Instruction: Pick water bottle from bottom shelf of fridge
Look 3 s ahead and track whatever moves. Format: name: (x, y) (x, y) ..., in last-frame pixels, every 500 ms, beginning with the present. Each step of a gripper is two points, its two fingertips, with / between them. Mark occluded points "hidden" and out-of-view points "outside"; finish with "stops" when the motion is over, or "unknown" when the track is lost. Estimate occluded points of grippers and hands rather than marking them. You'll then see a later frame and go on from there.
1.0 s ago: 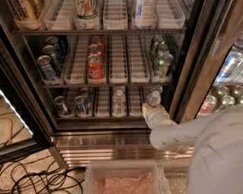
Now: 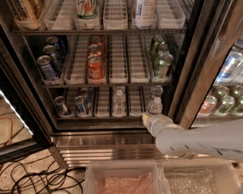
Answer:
clear plastic water bottle: (153, 114) (148, 126) (144, 131) (140, 141) (138, 145) (136, 147) (132, 150)
robot gripper: (144, 114)/(161, 116) (139, 127)/(155, 129) (135, 133)/(152, 135) (131, 143)/(148, 144) (129, 146)/(146, 148) (127, 148)/(144, 150) (123, 151)/(140, 152)

